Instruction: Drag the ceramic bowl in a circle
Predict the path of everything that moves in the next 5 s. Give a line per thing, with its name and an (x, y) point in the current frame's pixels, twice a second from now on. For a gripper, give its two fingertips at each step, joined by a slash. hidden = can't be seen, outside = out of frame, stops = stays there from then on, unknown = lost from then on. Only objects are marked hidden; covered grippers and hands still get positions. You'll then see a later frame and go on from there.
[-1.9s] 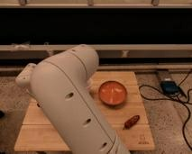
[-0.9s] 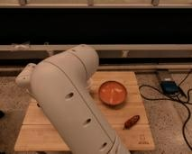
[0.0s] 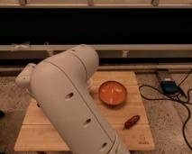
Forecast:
orange ceramic bowl: (113, 93) (113, 93) (113, 93) (113, 93) (113, 93) (113, 93) (113, 93) (113, 93) (113, 93) (113, 93) (117, 96)
robot's right gripper: (40, 101)/(41, 100) (39, 101)/(41, 99) (44, 90)/(45, 89) (58, 77)/(59, 76) (72, 73)/(73, 72) (80, 78)/(81, 77) (87, 88)/(96, 84) (90, 99)/(107, 90) (91, 103)/(106, 93) (93, 105)/(107, 95) (97, 106)/(107, 99)

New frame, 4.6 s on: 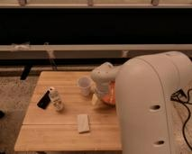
orange ceramic bowl: (113, 93) (118, 96) (122, 99) (127, 99) hidden hidden hidden (108, 96) (116, 102) hidden hidden
white plastic cup: (85, 86) (85, 86) (85, 86) (85, 86) (85, 86) (83, 86) (73, 89) (70, 88) (71, 83) (72, 78) (75, 74)
robot's right gripper: (93, 105)/(108, 95) (98, 106)/(107, 100) (106, 105)/(107, 105) (113, 105)/(114, 105) (110, 94)/(111, 94) (96, 87)/(97, 86) (86, 91)/(87, 91) (91, 102)/(92, 101) (104, 107)/(105, 106) (105, 97)/(106, 96) (91, 95)/(100, 88)

